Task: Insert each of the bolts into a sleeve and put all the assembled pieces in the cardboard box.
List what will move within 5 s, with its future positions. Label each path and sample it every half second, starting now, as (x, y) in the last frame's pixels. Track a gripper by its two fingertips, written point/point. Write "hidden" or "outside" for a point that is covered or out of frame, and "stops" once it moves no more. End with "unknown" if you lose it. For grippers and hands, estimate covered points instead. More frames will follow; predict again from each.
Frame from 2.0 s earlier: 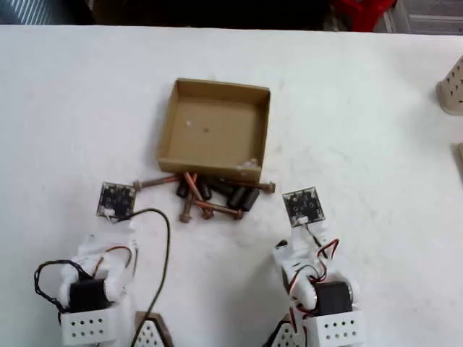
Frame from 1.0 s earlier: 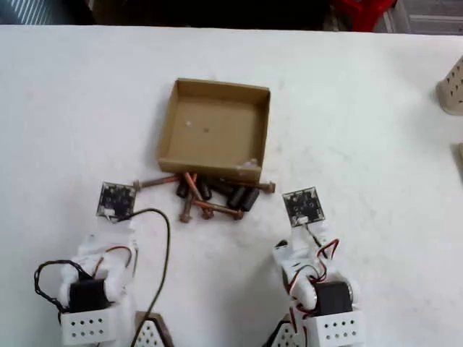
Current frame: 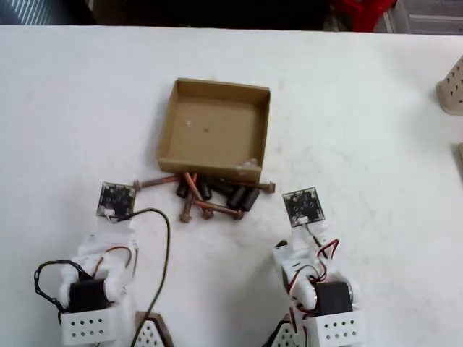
left gripper: (122, 233)/(127, 233) (121, 229)/(127, 229) (116, 215)/(122, 215) (110, 202)/(119, 201) (109, 200)/(124, 197) (109, 197)/(126, 193) stops
right gripper: (284, 241)/(292, 239) (295, 235)/(304, 234) (313, 226)/(321, 226) (311, 224)/(320, 223) (306, 217)/(318, 216) (297, 209)/(309, 208) (276, 206)/(294, 203) (254, 201)/(275, 198) (245, 196)/(268, 194) (243, 196)/(265, 197) (242, 198)/(262, 200)

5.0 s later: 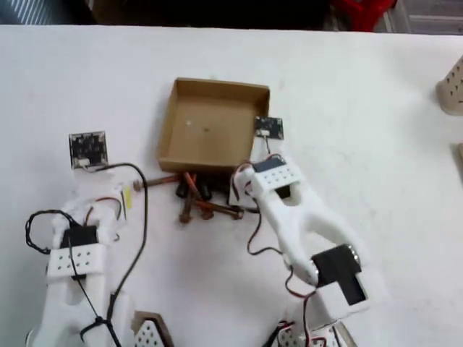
black sleeve: hidden (265, 204) (307, 215) hidden hidden hidden hidden hidden hidden hidden hidden
copper-coloured bolt: (156, 182) (156, 182) (156, 182) (156, 182) (156, 182) (156, 182) (156, 182) (156, 182) (156, 181) (157, 177) (157, 173)
left gripper: (109, 196)/(125, 192) (109, 196)/(125, 192) (109, 196)/(125, 192) (110, 197)/(127, 193) (111, 198)/(130, 195) (114, 197)/(135, 195) (120, 194)/(143, 193) (125, 191)/(152, 190) (130, 187)/(157, 186) (132, 183)/(155, 178) (135, 178)/(153, 171)
right gripper: (242, 198)/(262, 200) (259, 199)/(274, 202) (300, 209)/(315, 213) (307, 214)/(322, 214) (314, 218)/(329, 216) (318, 221)/(332, 216) (316, 221)/(329, 215) (314, 221)/(327, 214) stops

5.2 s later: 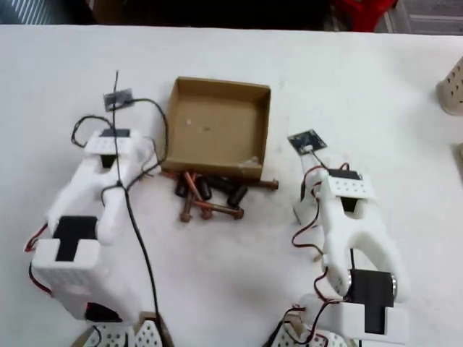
cardboard box: (216, 127) (216, 127) (216, 127) (219, 126) (225, 124) stops
black sleeve: hidden hidden hidden hidden hidden hidden hidden hidden hidden (258, 138) (255, 103)
copper-coloured bolt: (157, 171) (150, 166) (150, 166) (150, 166) (150, 166) (152, 166) (147, 167) (145, 169) stops
left gripper: (136, 176)/(152, 168) (129, 170)/(148, 159) (132, 171)/(154, 156) (133, 170)/(159, 152) (135, 168)/(167, 148) (138, 162)/(152, 153) (135, 159)/(145, 154) (135, 160)/(143, 156) stops
right gripper: (311, 220)/(324, 213) (309, 220)/(322, 213) (308, 220)/(321, 213) (308, 220)/(321, 213) (308, 220)/(321, 213) (307, 220)/(320, 213) (307, 220)/(320, 213) (299, 207)/(313, 201) (288, 189)/(303, 186) (250, 142)/(266, 137) (246, 103)/(264, 99)

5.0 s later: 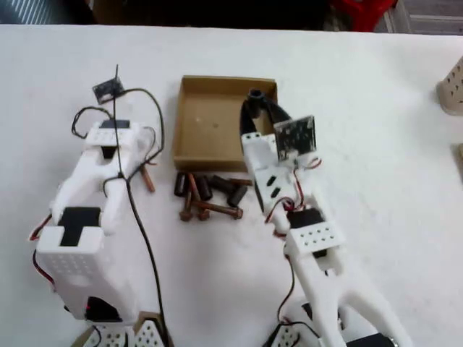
black sleeve: (255, 103) (259, 143) (241, 151) (224, 159) (236, 168) (233, 176) (228, 181) stops
copper-coloured bolt: (144, 172) (144, 172) (144, 172) (143, 173) (143, 173) (146, 166) (159, 145) (184, 132) (216, 143) (222, 143) (224, 143)
left gripper: (135, 162)/(143, 158) (135, 162)/(143, 158) (135, 162)/(143, 158) (135, 162)/(143, 158) (135, 162)/(143, 158) (139, 156)/(148, 154) (154, 134)/(163, 134) (181, 123)/(191, 124) (214, 137)/(225, 140) (220, 137)/(231, 139) (222, 137)/(233, 139)
right gripper: (246, 103)/(264, 99) (250, 143)/(268, 140) (234, 151)/(251, 147) (217, 160)/(233, 155) (228, 169)/(244, 165) (225, 177)/(242, 172) (221, 184)/(237, 179) stops

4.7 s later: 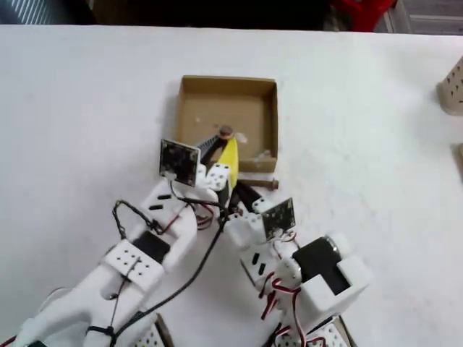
black sleeve: (227, 183) (227, 183) (226, 183) (228, 182) (229, 182) (232, 181) (232, 181) (233, 180) (237, 179) (243, 175) (252, 159)
copper-coloured bolt: (224, 143) (224, 143) (224, 154) (225, 164) (228, 175) (231, 180) (231, 180) (233, 179) (237, 178) (243, 173) (253, 158)
left gripper: (222, 137)/(233, 139) (222, 137)/(233, 139) (221, 147)/(232, 150) (222, 158)/(233, 161) (222, 168)/(238, 173) (218, 171)/(251, 181) (215, 161)/(255, 177) (183, 152)/(233, 171) (129, 176)/(179, 181) (127, 201)/(165, 201) (127, 205)/(137, 205)
right gripper: (219, 185)/(235, 180) (219, 185)/(235, 180) (218, 185)/(234, 180) (220, 184)/(236, 179) (222, 183)/(237, 178) (224, 182)/(240, 177) (224, 182)/(240, 177) (225, 181)/(242, 177) (229, 179)/(246, 175) (235, 173)/(252, 171) (245, 158)/(262, 156)

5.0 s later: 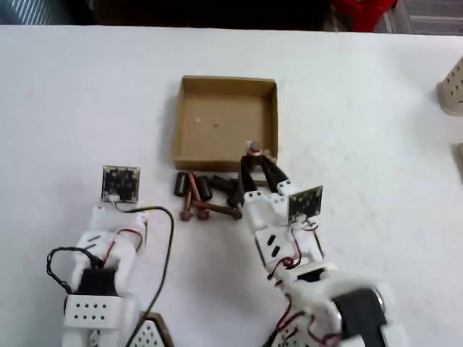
black sleeve: (252, 159) (262, 128) (266, 111) (263, 124) (266, 129) hidden (268, 130) stops
copper-coloured bolt: (253, 158) (262, 127) (266, 113) (263, 128) (266, 134) hidden (268, 137) stops
left gripper: (127, 205)/(137, 205) (127, 205)/(136, 205) (127, 205)/(136, 205) (127, 205)/(136, 205) (127, 205)/(136, 205) (127, 205)/(136, 205) (118, 206)/(127, 206) (99, 212)/(108, 210) (91, 215)/(100, 213) stops
right gripper: (245, 158)/(262, 156) (254, 127)/(271, 127) (258, 112)/(275, 111) (256, 125)/(272, 123) (255, 131)/(275, 127) (242, 133)/(263, 127) (205, 153)/(227, 149) (181, 175)/(202, 173) (172, 185)/(193, 182) (171, 186)/(191, 184) (173, 188)/(190, 185)

